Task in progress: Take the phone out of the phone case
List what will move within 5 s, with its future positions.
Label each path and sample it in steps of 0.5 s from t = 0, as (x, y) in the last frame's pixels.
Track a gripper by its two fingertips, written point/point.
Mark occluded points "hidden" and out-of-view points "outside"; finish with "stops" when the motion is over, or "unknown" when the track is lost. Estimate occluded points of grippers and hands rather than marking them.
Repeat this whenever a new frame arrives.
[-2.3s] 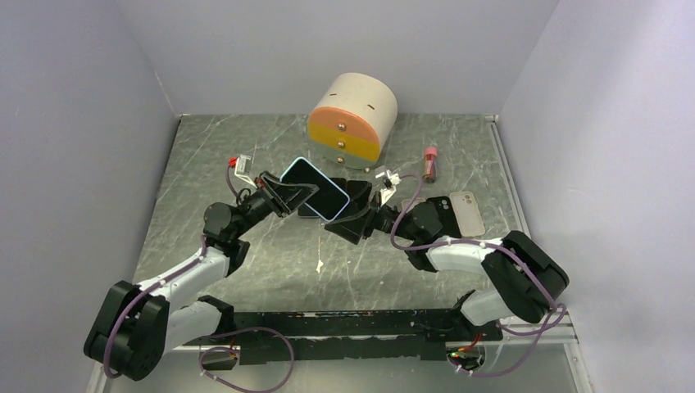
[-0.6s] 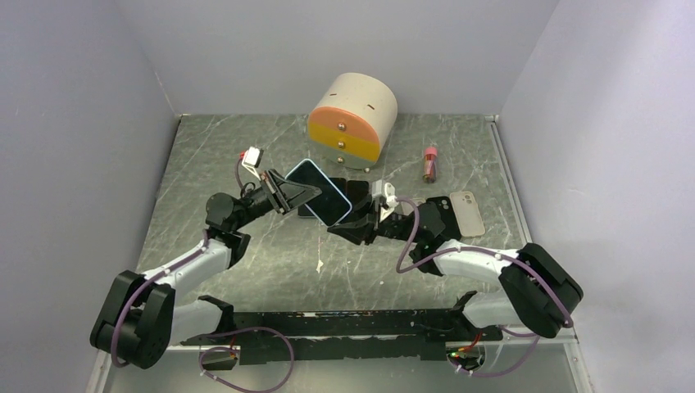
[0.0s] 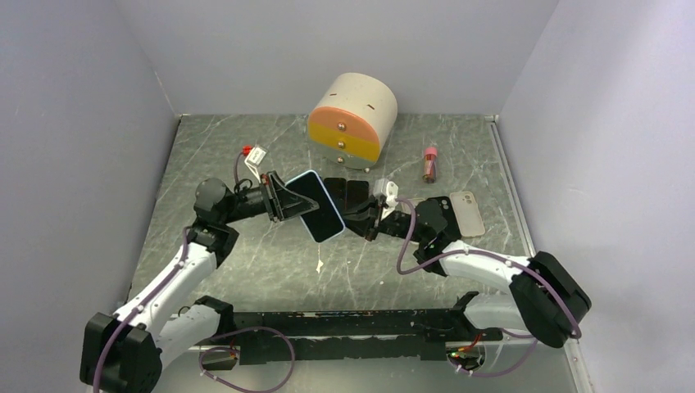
black smartphone: (314, 206) (311, 209) (311, 214) (311, 214) (310, 216) (309, 221) stops
light blue phone case: (314, 206) (311, 209) (311, 214) (311, 214) (310, 216) (309, 221) stops
robot's left gripper: (318, 202)/(318, 203) (314, 207)/(314, 208) (314, 213)/(314, 214) (314, 211)/(314, 213) (315, 212)/(315, 214) (313, 219)/(313, 220) stops
robot's right gripper: (333, 218)/(334, 216) (335, 243)/(336, 224) (331, 244)/(329, 227) (327, 243)/(326, 238) (328, 242)/(327, 240) (328, 235)/(327, 233) (327, 252)/(324, 239) (320, 248)/(319, 240) (322, 248)/(320, 241) (322, 243)/(320, 236) (323, 240)/(322, 234)

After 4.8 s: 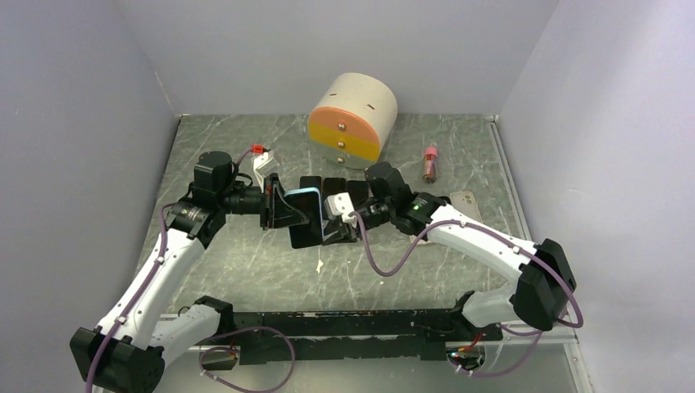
black smartphone: (304, 218) (305, 225) (306, 223) (307, 221) (307, 219) (306, 217) (307, 213) (306, 205) (302, 192) stops
light blue phone case: (304, 218) (305, 225) (306, 223) (307, 221) (307, 219) (306, 217) (307, 213) (306, 205) (302, 192) stops
robot's left gripper: (309, 217)/(309, 219) (310, 225)/(310, 227) (311, 220)/(311, 222) (311, 218)/(312, 220) (312, 218)/(312, 220) (312, 215)/(312, 217) (312, 211)/(313, 212) (308, 201)/(309, 201) (303, 185)/(304, 186) stops
robot's right gripper: (323, 242)/(321, 235) (323, 229)/(323, 228) (330, 247)/(328, 234) (328, 251)/(323, 234) (326, 249)/(322, 235) (325, 245)/(323, 240) (326, 244)/(324, 231) (328, 240)/(331, 221) (321, 241)/(323, 222) (316, 229)/(318, 212) (316, 222)/(317, 214)

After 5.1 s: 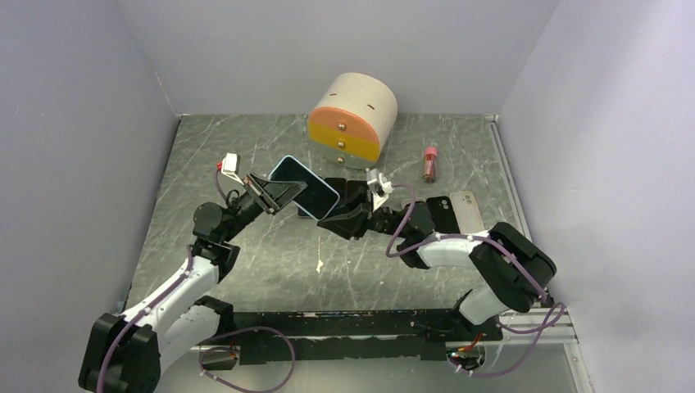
robot's left gripper: (306, 183)/(306, 183) (306, 183)/(306, 183) (313, 194)/(313, 194) (313, 195)/(313, 196) (310, 190)/(310, 190) (310, 187)/(310, 188) (308, 184)/(308, 184) (309, 180)/(309, 180) (311, 182)/(310, 183) (314, 183)/(314, 184) (316, 194)/(317, 195)
robot's right gripper: (317, 221)/(318, 213) (320, 219)/(321, 213) (333, 192)/(335, 188) (335, 208)/(338, 198) (333, 227)/(335, 212) (326, 226)/(327, 211) (325, 218)/(326, 208) (325, 213)/(327, 205) (329, 204)/(331, 197) stops

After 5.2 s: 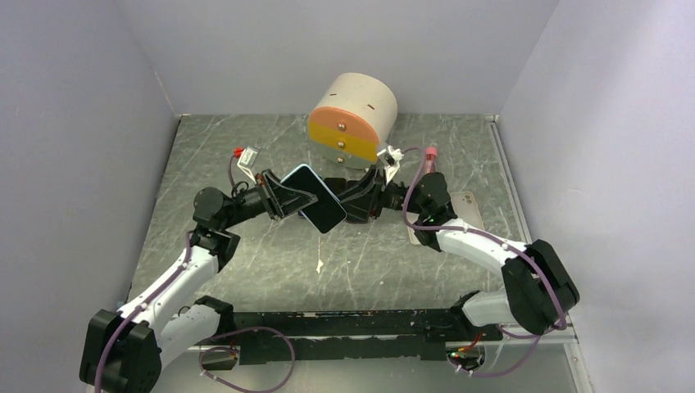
black smartphone: (313, 199) (318, 202) (321, 207) (326, 212) (333, 220) (337, 222) (338, 221) (339, 221) (333, 223) (312, 222) (293, 214)
light blue phone case: (313, 199) (318, 202) (321, 207) (326, 212) (335, 219) (339, 219) (341, 218) (343, 217) (343, 215) (354, 205) (383, 215)
robot's left gripper: (317, 196)/(317, 197) (322, 199)/(322, 200) (319, 207)/(324, 206) (301, 214)/(317, 209) (312, 215)/(334, 220) (330, 223)/(348, 234) (334, 221)/(346, 231) (336, 220)/(341, 223) (331, 220)/(332, 220) (323, 212)/(324, 213) (296, 210)/(296, 211)
robot's right gripper: (333, 205)/(334, 198) (330, 210)/(330, 205) (331, 215)/(332, 214) (337, 220)/(338, 220) (343, 228)/(344, 228) (342, 224)/(344, 224) (343, 223)/(345, 223) (343, 220)/(344, 220) (342, 221)/(344, 221) (363, 212)/(365, 213) (391, 224)/(393, 224)

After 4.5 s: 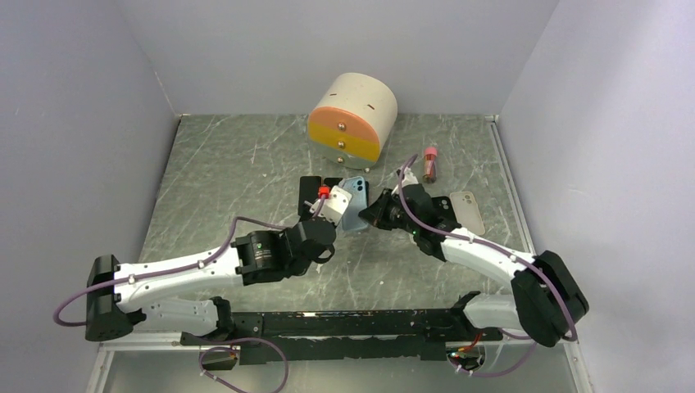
black smartphone: (313, 223) (293, 214) (289, 205) (282, 202) (276, 201) (277, 201) (278, 199) (278, 197) (282, 206) stops
light blue phone case: (353, 204) (382, 215) (390, 226) stops
robot's left gripper: (324, 212)/(325, 213) (297, 211)/(297, 211) (286, 208)/(287, 208) (280, 205)/(280, 205) (274, 206)/(275, 206) (276, 205)/(277, 205) (276, 202)/(276, 203) (277, 205)/(281, 208) (282, 216)/(292, 224) (264, 207)/(288, 211) (260, 240)/(278, 229)
robot's right gripper: (362, 213)/(363, 213) (390, 223)/(392, 223) (397, 233)/(403, 234) (384, 230)/(403, 229) (350, 240)/(373, 237) (355, 236)/(380, 233) (353, 230)/(378, 224) (365, 222)/(390, 219) (372, 217)/(397, 216) stops

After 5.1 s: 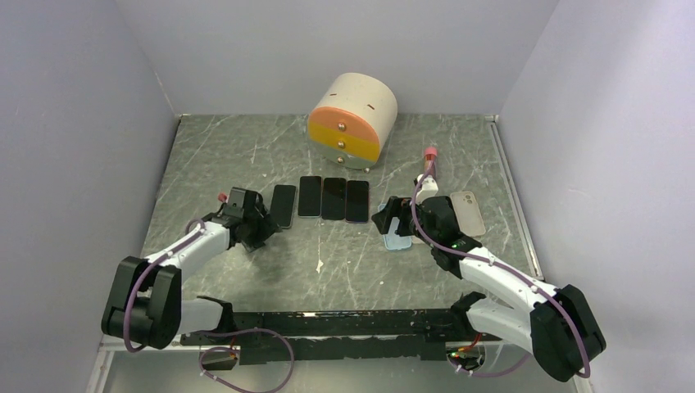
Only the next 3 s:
robot's left gripper: (263, 243)/(279, 230) (270, 228)/(284, 214) (273, 221)/(287, 207) (263, 208)/(278, 195) (274, 203)/(287, 193) (274, 202)/(289, 194) (241, 186)/(262, 175)
robot's right gripper: (374, 216)/(398, 214) (374, 216)/(398, 215) (374, 216)/(399, 214) (381, 210)/(408, 210) (381, 211)/(408, 210) (381, 211)/(408, 211) (401, 205)/(429, 211)

